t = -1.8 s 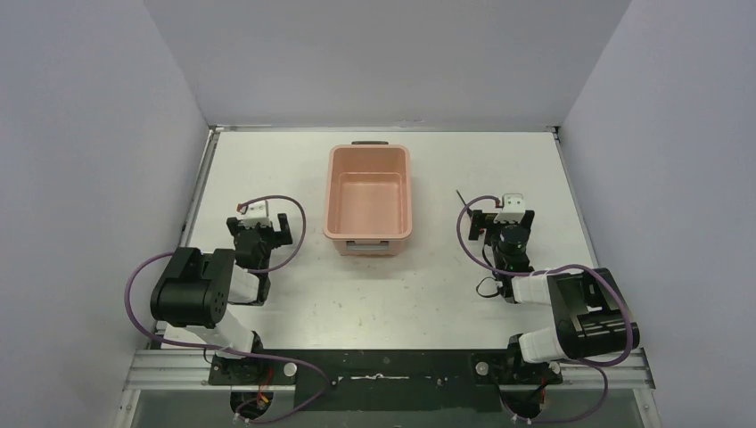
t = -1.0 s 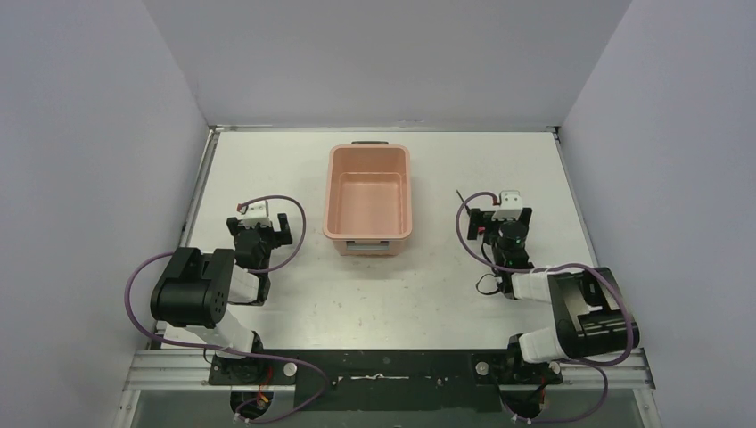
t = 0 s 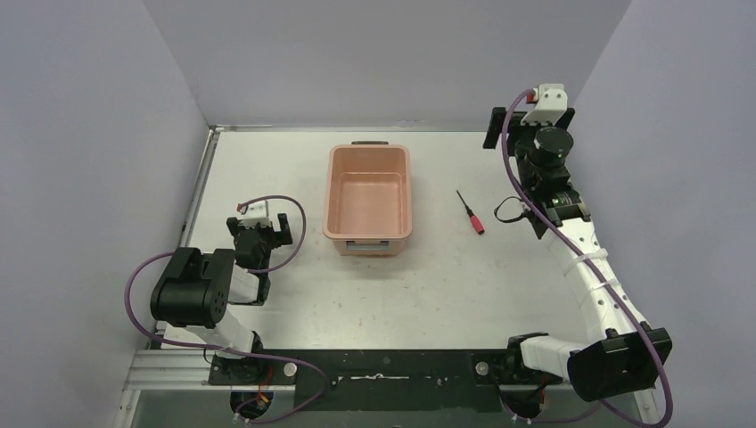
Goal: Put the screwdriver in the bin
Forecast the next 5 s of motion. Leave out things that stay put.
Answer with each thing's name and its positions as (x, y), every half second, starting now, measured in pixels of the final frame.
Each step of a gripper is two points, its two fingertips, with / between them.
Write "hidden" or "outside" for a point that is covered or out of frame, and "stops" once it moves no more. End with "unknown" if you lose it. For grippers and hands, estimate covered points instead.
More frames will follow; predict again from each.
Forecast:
red-handled screwdriver: (470, 213) (470, 213) (470, 213) (470, 213) (470, 213) (472, 212) (477, 191) (492, 152) (472, 141) (430, 149) (381, 166)
right gripper: (489, 142)/(562, 140) (487, 132)/(558, 131) (468, 152)/(524, 151) (461, 194)/(505, 192) (460, 215)/(494, 213) (470, 214)/(478, 214) (475, 194)/(482, 194) (488, 155)/(496, 155) (468, 145)/(477, 145) (425, 154)/(434, 154) (378, 170)/(386, 170)

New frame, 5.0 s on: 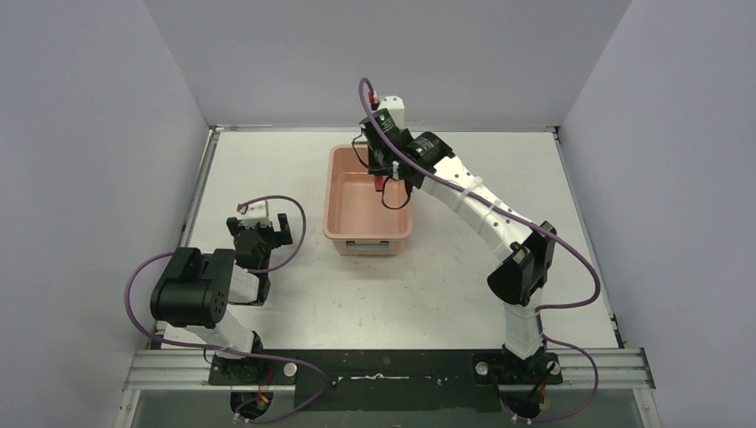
red-handled screwdriver: (378, 167) (373, 187) (373, 204) (375, 211) stops
right gripper: (374, 171)/(383, 171) (370, 192)/(378, 192) (370, 208)/(378, 208) (366, 217)/(385, 216) (356, 219)/(397, 216) (345, 198)/(393, 197) (345, 167)/(400, 165) (381, 143)/(440, 140) (440, 136)/(501, 133) (495, 134)/(556, 132) (500, 132)/(562, 131)

